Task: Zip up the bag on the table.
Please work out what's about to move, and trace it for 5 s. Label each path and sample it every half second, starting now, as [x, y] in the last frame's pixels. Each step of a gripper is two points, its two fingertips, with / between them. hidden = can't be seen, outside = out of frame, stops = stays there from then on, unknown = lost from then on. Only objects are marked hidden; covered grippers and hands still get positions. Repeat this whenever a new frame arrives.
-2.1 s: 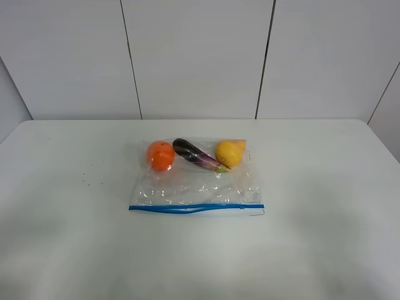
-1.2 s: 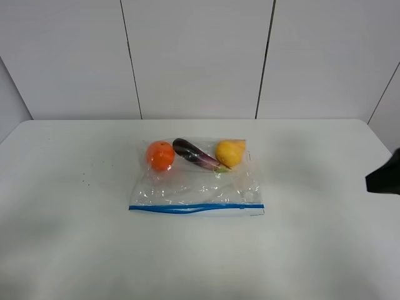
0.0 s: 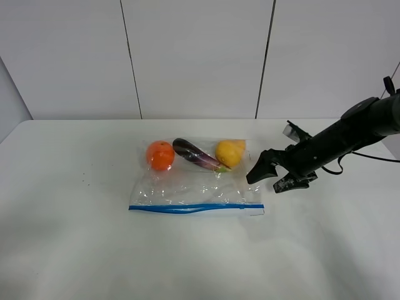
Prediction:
clear zip bag of produce with blue zipper: [196, 177] [196, 177] [196, 177] [196, 177] [195, 176] [194, 175] [193, 173] [192, 170] [190, 166] [188, 160] [186, 153]
right gripper: [248, 181]/[275, 189] [246, 179]/[268, 191] [243, 186]/[263, 197] [243, 185]/[261, 196] [243, 187]/[259, 198] [245, 192]/[256, 200] [248, 195]/[252, 199] [246, 192]/[248, 195] [242, 185]/[244, 189] [242, 176]/[244, 180] [242, 166]/[244, 170]

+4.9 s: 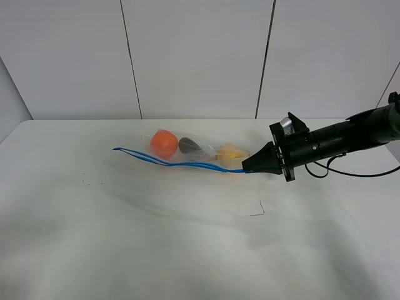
left gripper: outside outside outside [76, 124]/[48, 134] [142, 146]/[121, 165] [213, 176]/[186, 197] [240, 175]/[217, 199] [246, 166]/[226, 192] [232, 158]/[218, 186] [227, 160]/[218, 186] [230, 161]/[223, 185]

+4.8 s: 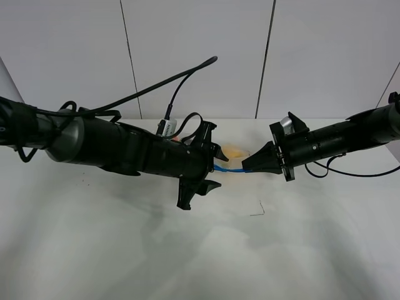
clear zip bag of produce with blue zipper: [186, 153] [187, 154] [187, 154] [187, 154] [187, 152] [187, 152] [189, 149] [191, 147] stops
left gripper: [228, 160]/[221, 185] [234, 164]/[227, 186] [238, 168]/[231, 187] [238, 167]/[232, 184] [236, 163]/[232, 176] [235, 167]/[233, 172] [225, 154]/[223, 159] [194, 145]/[192, 149] [162, 136]/[161, 139] [142, 134]/[141, 139] [133, 133]/[132, 137]

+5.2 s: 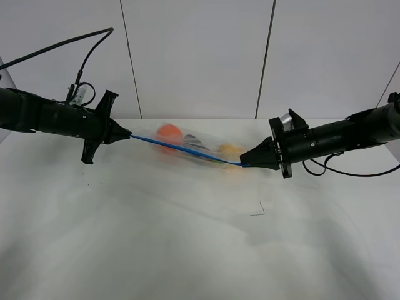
left gripper: [131, 133]/[130, 137] [122, 130]/[114, 135] [113, 127]/[97, 132] [102, 129]/[79, 134] [82, 153]/[53, 153] [74, 160]/[43, 160] [70, 156]/[37, 158] outside outside outside outside

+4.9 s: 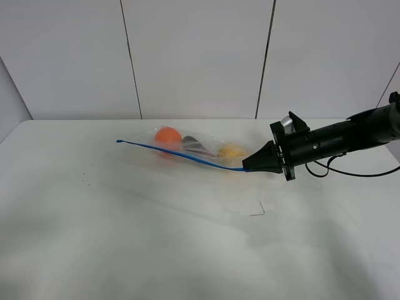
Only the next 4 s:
clear zip bag of produce with blue zipper: [188, 149] [189, 161] [190, 181] stops
right gripper: [242, 164]/[244, 169] [247, 164]/[258, 174] [273, 156]/[305, 165] [301, 147]/[341, 148] [329, 184]/[373, 185] [361, 240]/[396, 244] [380, 257]/[399, 266] outside outside

